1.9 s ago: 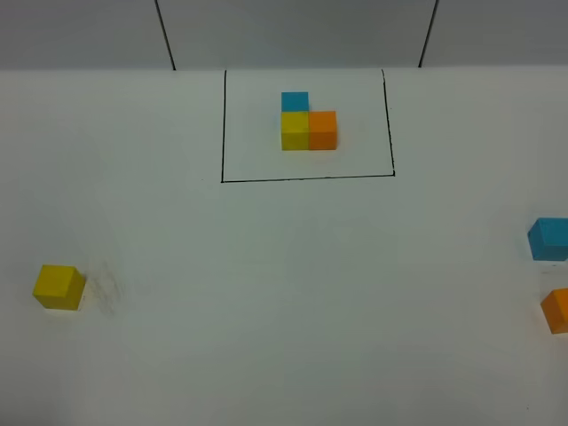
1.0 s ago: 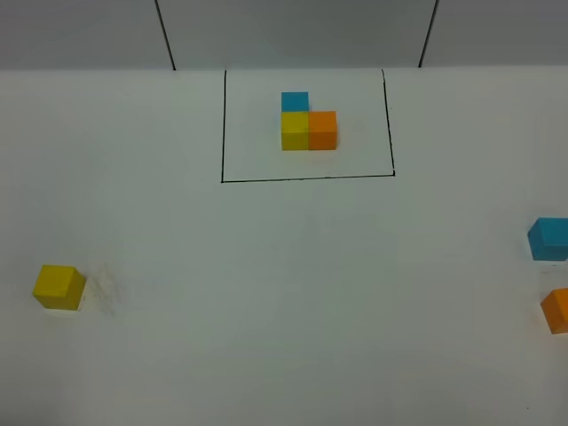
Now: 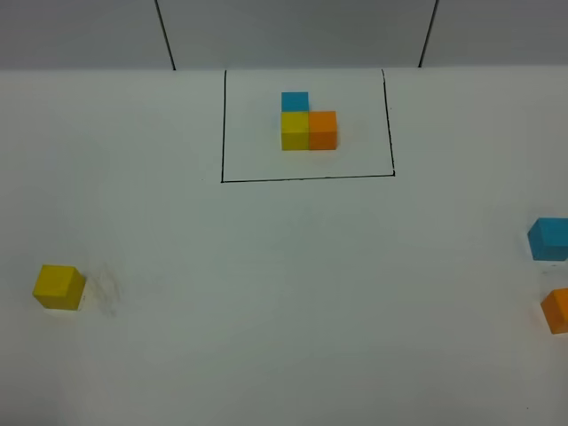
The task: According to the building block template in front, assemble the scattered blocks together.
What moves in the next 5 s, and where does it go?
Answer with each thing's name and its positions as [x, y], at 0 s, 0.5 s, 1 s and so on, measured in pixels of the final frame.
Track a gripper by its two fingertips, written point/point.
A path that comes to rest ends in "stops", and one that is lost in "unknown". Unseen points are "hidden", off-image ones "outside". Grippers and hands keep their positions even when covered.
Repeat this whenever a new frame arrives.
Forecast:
left gripper: outside outside outside outside [5, 297]/[0, 296] [61, 288]/[9, 286] [82, 294]/[29, 292] [87, 297]/[35, 295] [87, 295]/[35, 293] [88, 297]/[37, 295] [78, 296]/[40, 294]

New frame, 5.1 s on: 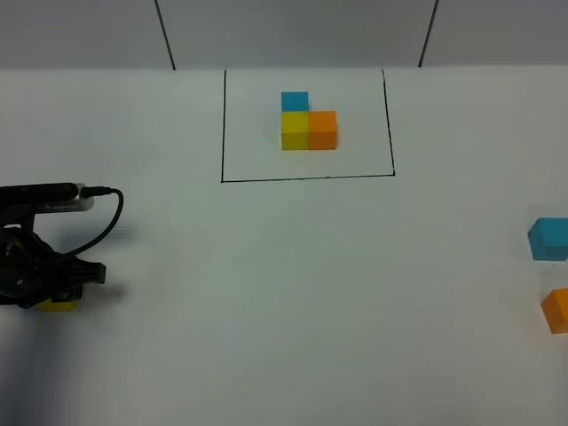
yellow block: [58, 288] [77, 291] [108, 296] [130, 300] [146, 288] [190, 257] [240, 237] [253, 241] [252, 240] [254, 242] [255, 244]
left gripper: [76, 296]/[41, 294] [93, 303]/[67, 290] [117, 318]/[108, 285] [132, 323]/[133, 284] [146, 310]/[146, 272] [191, 278]/[191, 242] [239, 256]/[241, 222] [252, 261]/[254, 226] [252, 260]/[253, 224] [255, 262]/[255, 227] [258, 263]/[256, 229]

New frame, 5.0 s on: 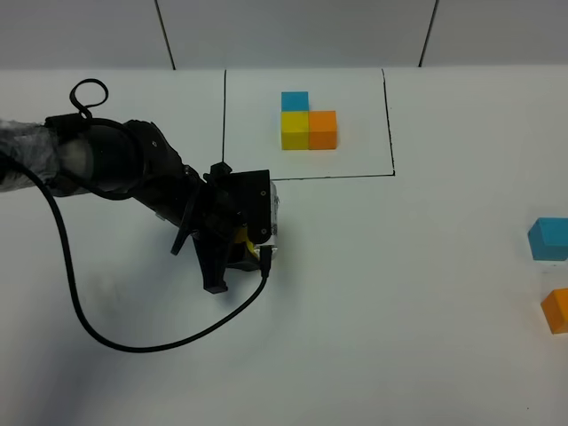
left gripper: [258, 264]/[257, 229] [262, 264]/[258, 229] [265, 264]/[259, 229] [268, 264]/[257, 226] [270, 266]/[253, 220] [272, 260]/[252, 212] [278, 232]/[253, 188] [265, 211]/[225, 185] [236, 211]/[189, 208] [176, 200]/[127, 196] [92, 228]/[41, 229]

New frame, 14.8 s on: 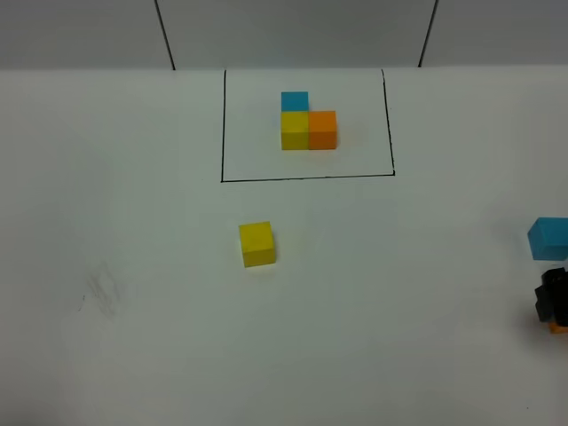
orange block: [564, 311] [564, 311] [564, 311] [564, 311] [564, 311] [565, 312] [562, 277] [524, 261] [509, 272] [494, 224] [415, 229]
right gripper: [541, 315]/[566, 309] [538, 319]/[566, 313] [538, 320]/[566, 314] [536, 322]/[566, 315] [541, 321]/[566, 316] [548, 321]/[566, 315] [550, 289]/[566, 274] [518, 285]/[533, 247] [509, 297]/[509, 256] [493, 249]/[494, 208] [418, 251]/[414, 214]

